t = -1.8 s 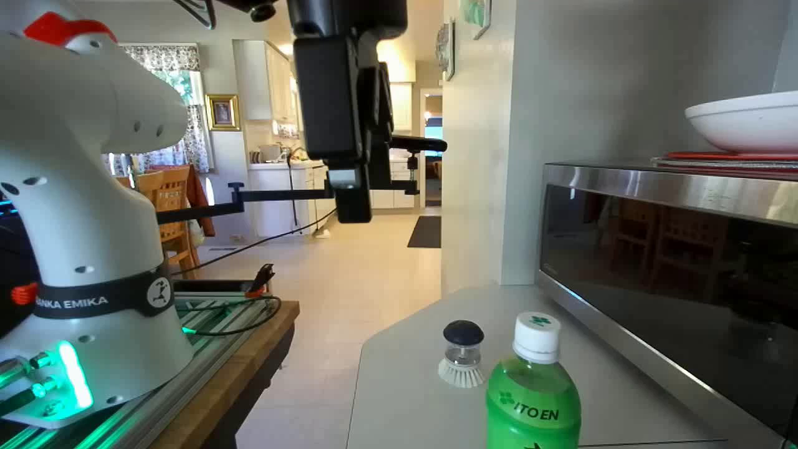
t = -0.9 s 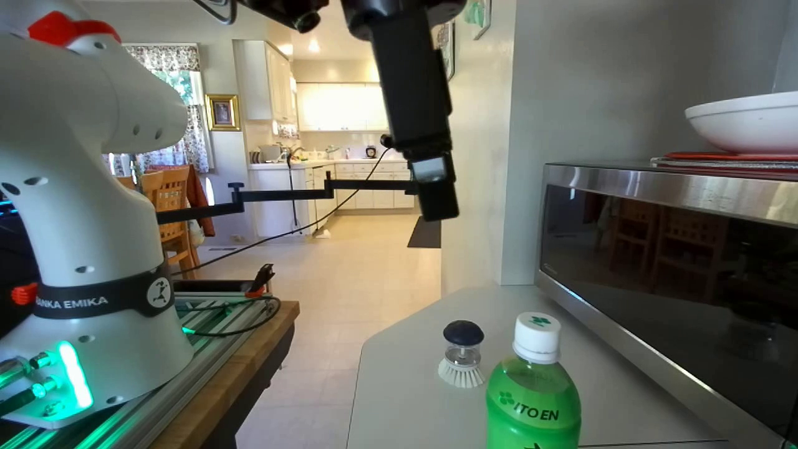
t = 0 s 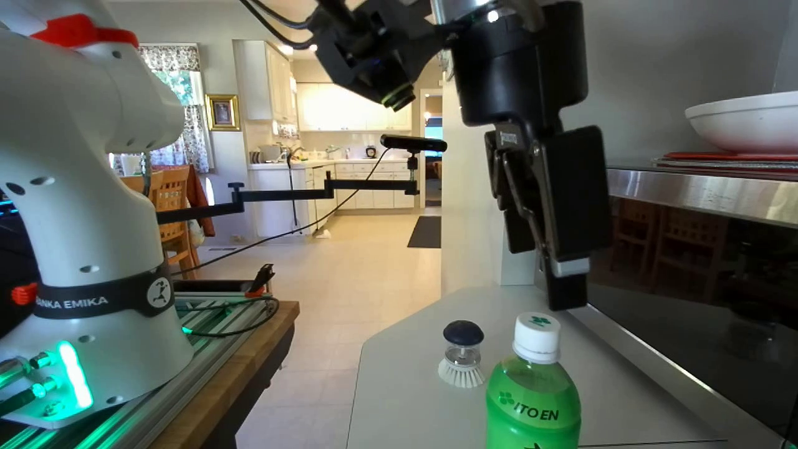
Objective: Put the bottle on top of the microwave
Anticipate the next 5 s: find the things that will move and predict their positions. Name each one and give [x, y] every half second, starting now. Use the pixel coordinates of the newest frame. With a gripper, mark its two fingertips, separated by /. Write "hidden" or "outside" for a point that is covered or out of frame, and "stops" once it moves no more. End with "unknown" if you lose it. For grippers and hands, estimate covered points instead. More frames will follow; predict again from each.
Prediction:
green tea bottle: [532, 419] [532, 419] [532, 419] [530, 421] [526, 422] [517, 424] [519, 422] [519, 422] [517, 419] [513, 414] [548, 314]
gripper: [567, 304]/[523, 254] [555, 342]/[510, 283] [560, 362]/[509, 298] [585, 388]/[536, 333] [567, 378]/[555, 363] [573, 383]/[556, 364] [600, 365]/[541, 309] [537, 354]/[490, 289] [535, 358]/[497, 306] [518, 357]/[501, 331] [537, 312]/[517, 292]

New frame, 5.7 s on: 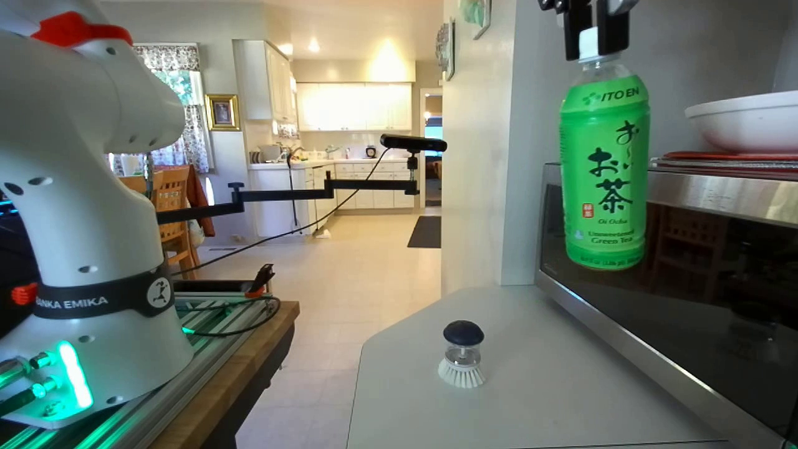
green tea bottle: [605, 157] [696, 101] [760, 67] [783, 67] [791, 69] [793, 71] stops
gripper: [615, 52]/[584, 58] outside/[669, 8] outside outside outside outside outside outside outside outside outside

